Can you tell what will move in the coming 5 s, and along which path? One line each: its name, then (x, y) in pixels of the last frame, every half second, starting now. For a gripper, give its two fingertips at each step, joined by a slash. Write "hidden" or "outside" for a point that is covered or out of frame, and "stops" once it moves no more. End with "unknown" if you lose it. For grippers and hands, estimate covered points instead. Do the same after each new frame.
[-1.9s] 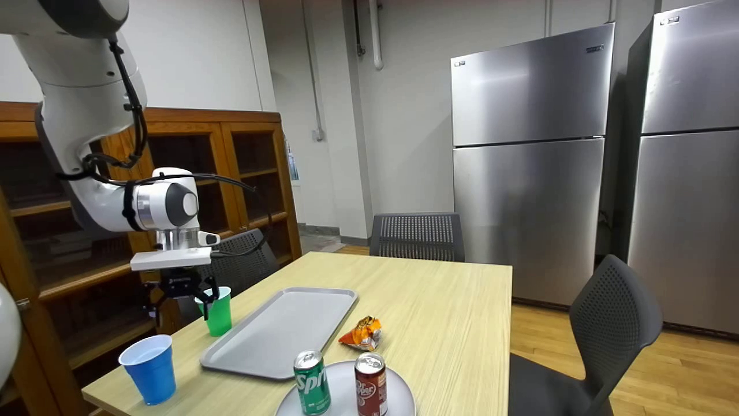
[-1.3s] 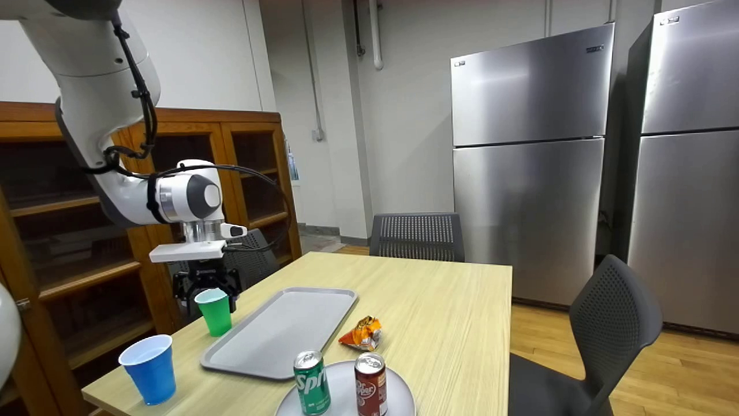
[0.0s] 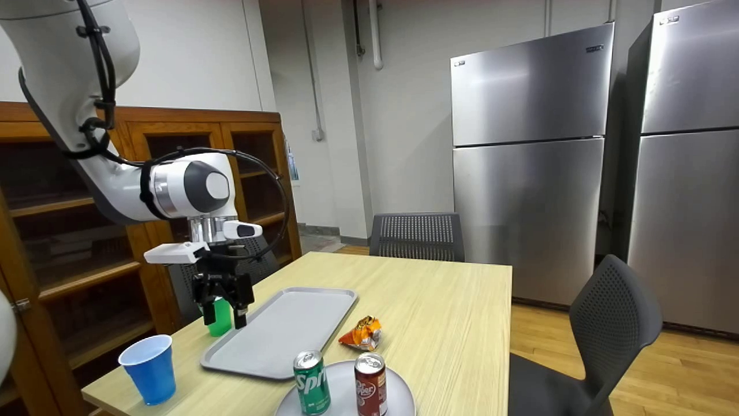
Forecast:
gripper: (243, 325)/(212, 323) (243, 327)/(212, 325) (253, 331)/(223, 327) (287, 342)/(259, 334) (304, 352)/(278, 340) (309, 356)/(284, 342) (313, 364)/(290, 348) (317, 375)/(294, 359) (318, 382)/(294, 365) stops

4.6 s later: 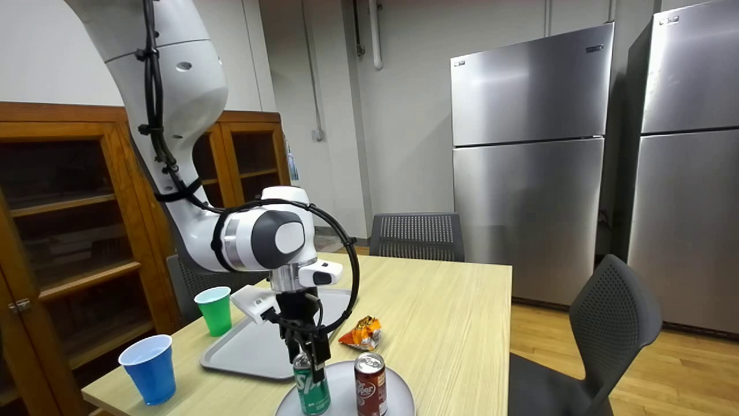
green Sprite can: (312, 384) (313, 384) (311, 382) (296, 358) (279, 335) (265, 322) (257, 320) (251, 323) stops
gripper: (320, 379)/(296, 362) (318, 380)/(301, 369) (316, 378)/(299, 368) (302, 356)/(285, 347) (286, 332)/(269, 325) (271, 317)/(254, 311) (263, 315)/(246, 310) (259, 317)/(243, 313) (259, 319)/(242, 315) (261, 315)/(237, 311) (262, 298)/(236, 295)

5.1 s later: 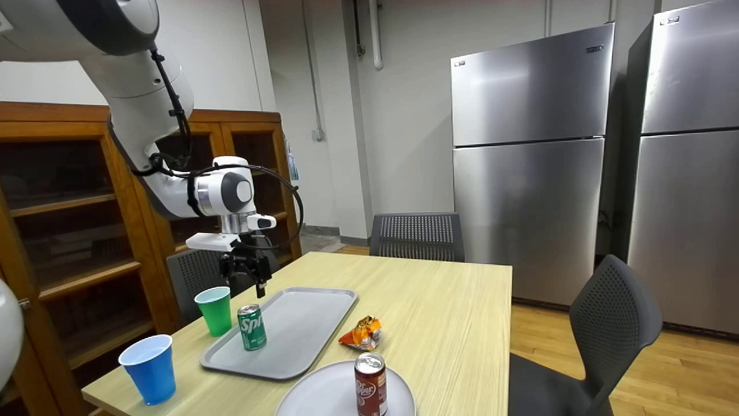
gripper: (263, 296)/(237, 293) (271, 288)/(245, 285) (284, 299)/(259, 293) (307, 316)/(283, 305) (327, 328)/(301, 316) (340, 336)/(314, 322) (340, 338)/(314, 324) (347, 352)/(323, 334) (361, 354)/(338, 334) (375, 366)/(352, 344) (381, 378)/(359, 356)

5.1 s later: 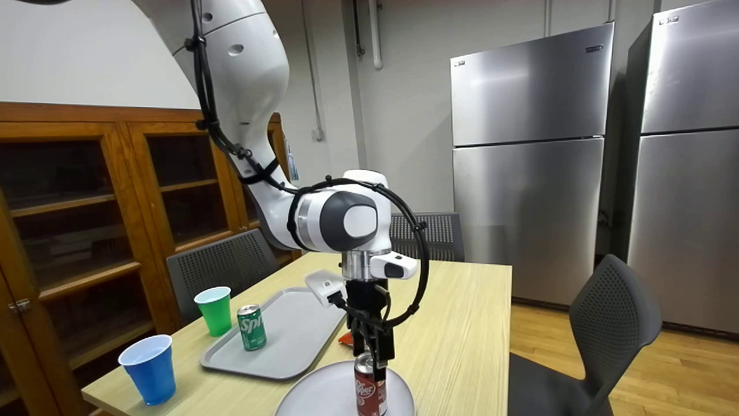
red Dr Pepper can: (371, 387) (371, 387) (371, 387) (370, 386) (368, 366) (357, 341) (339, 319) (319, 313) (307, 317) (303, 317) (301, 318)
gripper: (381, 379)/(359, 357) (382, 385)/(360, 363) (382, 389)/(360, 367) (378, 384)/(363, 369) (375, 368)/(360, 354) (370, 329)/(355, 317) (348, 313)/(334, 303) (325, 309)/(309, 301) (314, 313)/(299, 305) (310, 314)/(296, 306) (304, 314)/(289, 308)

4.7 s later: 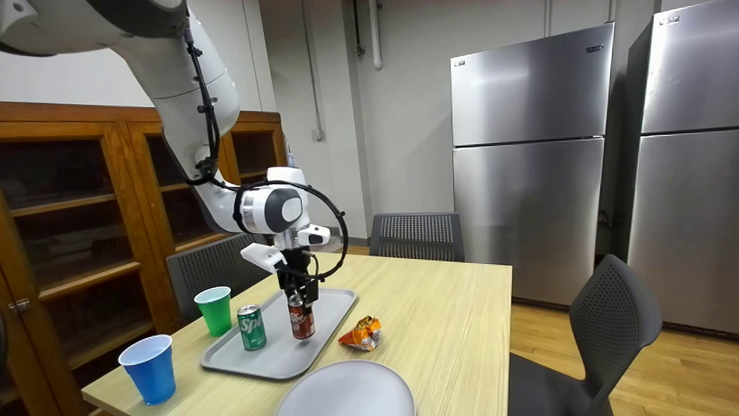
gripper: (309, 313)/(294, 306) (300, 316)/(285, 310) (303, 319)/(289, 314) (307, 318)/(289, 311) (308, 302)/(288, 294) (309, 294)/(285, 288) (316, 296)/(286, 292) (320, 301)/(284, 298) (312, 305)/(274, 301) stops

